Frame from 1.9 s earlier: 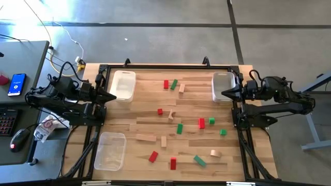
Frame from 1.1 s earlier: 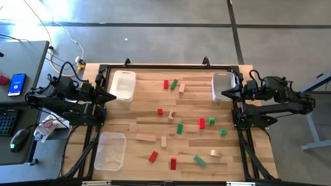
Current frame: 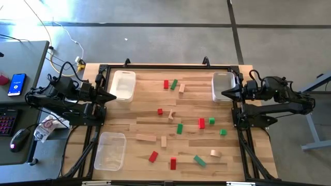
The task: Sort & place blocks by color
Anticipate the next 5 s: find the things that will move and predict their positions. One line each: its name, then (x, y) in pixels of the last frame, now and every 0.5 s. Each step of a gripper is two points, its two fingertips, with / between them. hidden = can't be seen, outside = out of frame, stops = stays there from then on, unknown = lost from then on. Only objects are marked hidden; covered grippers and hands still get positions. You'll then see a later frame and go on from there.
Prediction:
robot's right gripper: (221, 93)/(221, 93) (221, 90)/(221, 90) (221, 90)/(221, 90) (221, 89)/(221, 89) (221, 83)/(221, 82) (208, 90)/(209, 87) (205, 92)/(206, 89) (205, 102)/(208, 100) (203, 109)/(206, 108) (202, 115)/(205, 114) (201, 120)/(207, 118)

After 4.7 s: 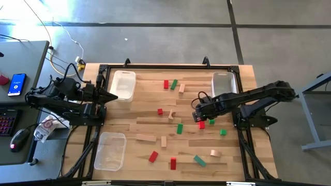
red rectangular block: (202, 123) (202, 123) (202, 123) (201, 123) (201, 123) (202, 122) (205, 114) (209, 97) hidden hidden hidden
robot's left gripper: (119, 98)/(119, 98) (119, 98)/(119, 98) (119, 98)/(119, 98) (119, 98)/(119, 98) (119, 99)/(119, 99) (119, 97)/(119, 97) (119, 96)/(119, 96) (120, 94)/(120, 94) (120, 92)/(120, 93) (120, 90)/(120, 96) (126, 93)/(126, 99)
robot's right gripper: (201, 117)/(205, 116) (201, 121)/(208, 119) (201, 124)/(207, 122) (198, 124)/(204, 122) (197, 125)/(203, 123) (200, 125)/(203, 123) (201, 117)/(204, 115) (208, 98)/(211, 97) (218, 84)/(222, 82) (221, 84)/(225, 83) (220, 89)/(224, 88)

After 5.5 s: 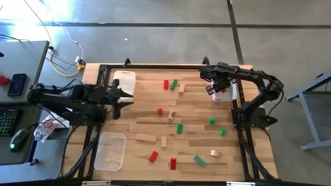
long plain wooden block: (146, 138) (146, 138) (146, 138) (146, 138) (146, 138) (146, 138) (146, 138) (146, 138) (146, 135) (142, 128) (130, 123)
robot's left gripper: (134, 97)/(134, 103) (140, 103)/(141, 108) (145, 111)/(145, 116) (147, 115)/(147, 121) (146, 126)/(145, 133) (145, 132)/(144, 139) (144, 135)/(143, 142) (144, 136)/(144, 140) (144, 134)/(143, 137) (143, 128)/(143, 132) (132, 128)/(131, 132)
robot's right gripper: (221, 90)/(225, 88) (222, 88)/(227, 85) (220, 87)/(226, 85) (214, 89)/(220, 86) (213, 91)/(218, 88) (212, 91)/(218, 88) (212, 91)/(218, 88) (212, 91)/(218, 88) (211, 93)/(216, 90) (205, 99)/(210, 95) (199, 105)/(204, 101)

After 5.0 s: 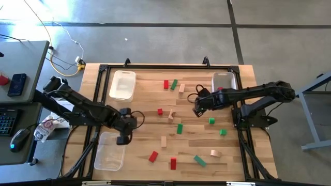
long plain wooden block: (130, 123) (117, 132) hidden hidden hidden (114, 152) stops
robot's left gripper: (132, 128)/(131, 132) (116, 135)/(116, 139) (108, 142)/(108, 146) (109, 142)/(110, 146) (108, 143)/(109, 147) (108, 141)/(111, 147) (109, 141)/(111, 148) (121, 133)/(123, 140) (127, 122)/(129, 128) (128, 120)/(130, 126) (128, 119)/(130, 125)
robot's right gripper: (199, 105)/(204, 101) (198, 106)/(203, 102) (198, 105)/(203, 102) (197, 106)/(202, 103) (197, 106)/(201, 103) (194, 108)/(198, 104) (188, 111)/(190, 105) (185, 112)/(186, 106) (186, 117)/(184, 110) (187, 120)/(187, 113) (190, 131)/(191, 125)

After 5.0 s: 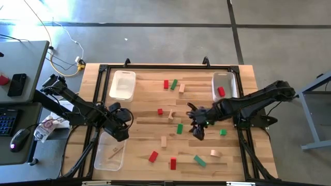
robot's right gripper: (190, 131)/(191, 125) (193, 140)/(195, 134) (194, 151)/(197, 145) (195, 157)/(198, 152) (195, 163)/(198, 157) (198, 165)/(200, 160) (198, 165)/(200, 160) (199, 163)/(201, 157) (199, 162)/(202, 156) (200, 164)/(203, 159) (201, 162)/(203, 159)

